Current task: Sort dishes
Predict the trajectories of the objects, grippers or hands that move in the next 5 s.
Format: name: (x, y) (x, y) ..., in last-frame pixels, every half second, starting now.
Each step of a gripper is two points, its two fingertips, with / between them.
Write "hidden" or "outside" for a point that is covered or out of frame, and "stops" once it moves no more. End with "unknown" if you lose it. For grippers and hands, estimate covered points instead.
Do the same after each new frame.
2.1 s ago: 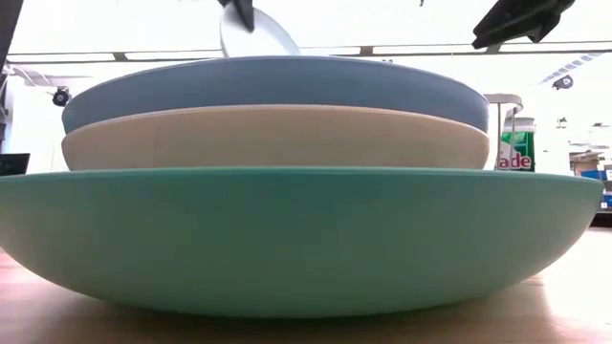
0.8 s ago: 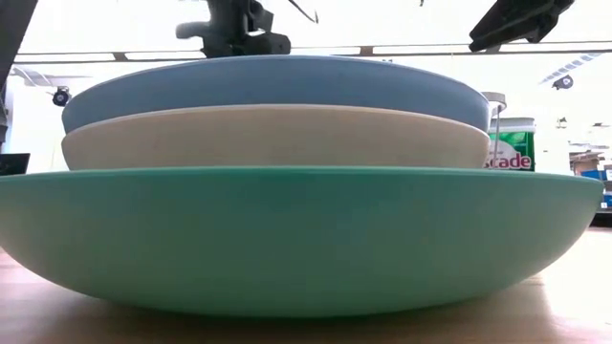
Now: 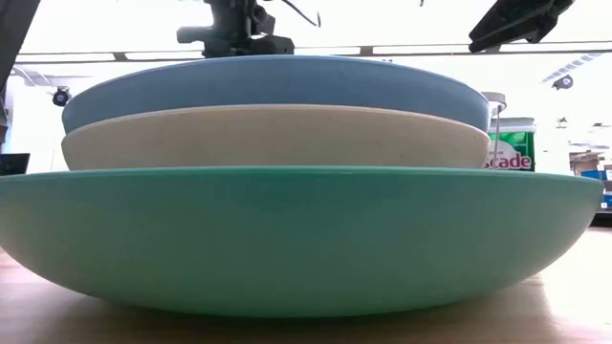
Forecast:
robot's left gripper: (234, 97)/(239, 98) (233, 98)/(241, 100) (231, 98)/(244, 101) (231, 98)/(245, 101) (257, 24)/(268, 24) outside (240, 0)/outside (199, 31)/(214, 18) (160, 90)/(178, 80) (157, 132)/(176, 126) (155, 134)/(180, 126)
robot's right gripper: (471, 38)/(470, 48) (471, 38)/(470, 48) (471, 38)/(470, 48) (471, 38)/(470, 48) (532, 2)/(500, 27) (507, 102)/(501, 104) (490, 96)/(490, 96) (546, 59)/(546, 59) (560, 56)/(559, 56) stops

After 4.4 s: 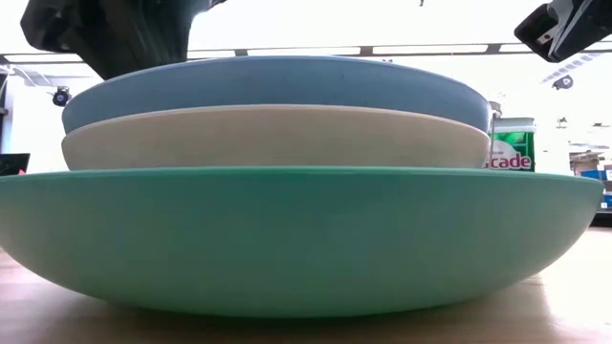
blue plate: (276, 126) (276, 126) (276, 126) (276, 126) (276, 126) (276, 126) (276, 126) (253, 117) (236, 111) hidden (256, 126)
beige plate: (275, 170) (275, 170) (275, 170) (275, 170) (275, 170) (275, 170) (275, 170) (255, 165) (264, 164) (271, 164) (260, 170)
robot's left gripper: (155, 127)/(174, 121) (155, 134)/(179, 126) (155, 151)/(181, 144) (151, 170)/(177, 166) (141, 187)/(166, 185) (148, 168)/(171, 165) (155, 167)/(164, 166) (160, 163)/(160, 163) (212, 67)/(212, 67) outside outside
robot's right gripper: (560, 55)/(558, 56) (561, 54)/(557, 56) (561, 53)/(555, 56) (562, 52)/(554, 56) (561, 51)/(553, 55) (560, 48)/(553, 53) (560, 47)/(552, 52) (561, 46)/(551, 53) (560, 47)/(552, 52) outside outside

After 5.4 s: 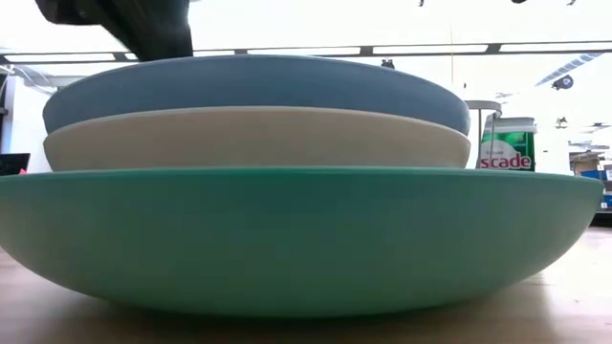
blue plate: (256, 126) (256, 126) (256, 126) (256, 126) (256, 126) (251, 124) (251, 113) (275, 92) (371, 50) (373, 50) (381, 34)
beige plate: (257, 171) (257, 171) (257, 171) (257, 171) (257, 171) (252, 170) (261, 167) (268, 165) stops
robot's left gripper: (183, 96)/(186, 95) (166, 129)/(184, 125) (162, 153)/(180, 150) (161, 158)/(179, 156) (161, 170)/(172, 169) (164, 160)/(165, 160) (192, 89)/(192, 89) (243, 4)/(244, 4) outside outside outside
robot's right gripper: outside outside outside outside outside outside outside outside outside outside/(395, 17) (381, 2)/(376, 11)

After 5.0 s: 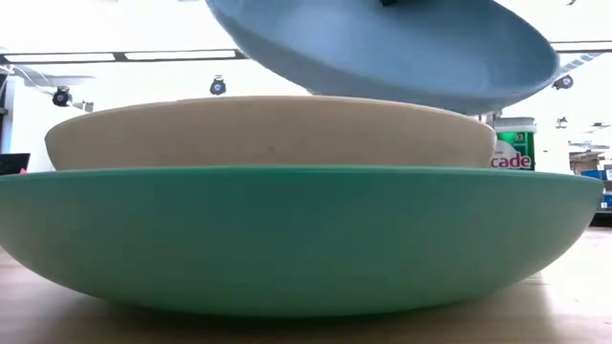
blue plate: (381, 34) (425, 17) (469, 0) (412, 10) (355, 19) (298, 29) (291, 63) (285, 92) (286, 102) (283, 105) (284, 121)
beige plate: (271, 165) (278, 164) (285, 162) stops
robot's left gripper: outside outside outside outside outside outside outside (149, 22)/(153, 29) (148, 28)/(150, 41) (143, 38)/(144, 49) (143, 37)/(144, 48)
robot's right gripper: (381, 2)/(376, 11) outside outside outside outside outside (292, 33)/(291, 33) (288, 47)/(288, 46) (289, 54)/(289, 54) (285, 57)/(284, 57) (279, 77)/(278, 77)

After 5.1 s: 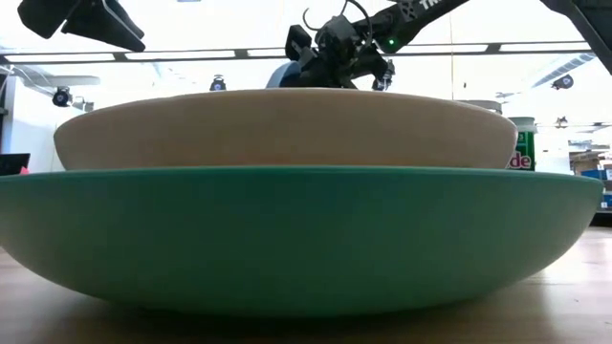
blue plate: (284, 124) (285, 126) (282, 139) hidden hidden hidden hidden hidden hidden hidden hidden
robot's left gripper: (144, 37)/(144, 48) (144, 37)/(145, 48) (144, 37)/(145, 48) (144, 37)/(145, 48) (145, 34)/(146, 46) (145, 34)/(147, 46) (145, 34)/(147, 45) (147, 33)/(150, 42) (169, 1)/outside (154, 75)/(163, 44) (165, 104)/(181, 70)
robot's right gripper: (279, 78)/(279, 77) (282, 81)/(279, 78) (283, 83)/(278, 77) (291, 72)/(283, 64) (324, 83)/(323, 83) (315, 115)/(315, 115) (291, 102)/(291, 102) (332, 95)/(332, 95) (389, 54)/(389, 54) (434, 73)/(434, 73) (456, 105)/(456, 105)

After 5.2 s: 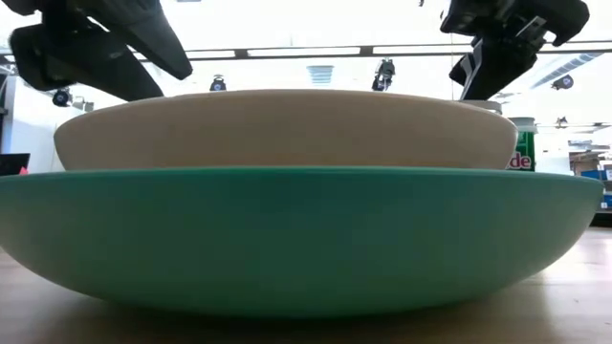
beige plate: (285, 162) (285, 162) (285, 162) (285, 162) (285, 162) (284, 161) (287, 158) (296, 151) (288, 151) (286, 147) (291, 160)
robot's left gripper: (172, 109)/(191, 77) (162, 165)/(188, 143) (162, 173)/(188, 153) (165, 171)/(189, 152) (168, 170)/(191, 151) (164, 198)/(189, 183) (166, 198)/(181, 189) (172, 163)/(178, 159) (183, 144)/(191, 139) (179, 166)/(201, 158) (165, 162)/(189, 156)

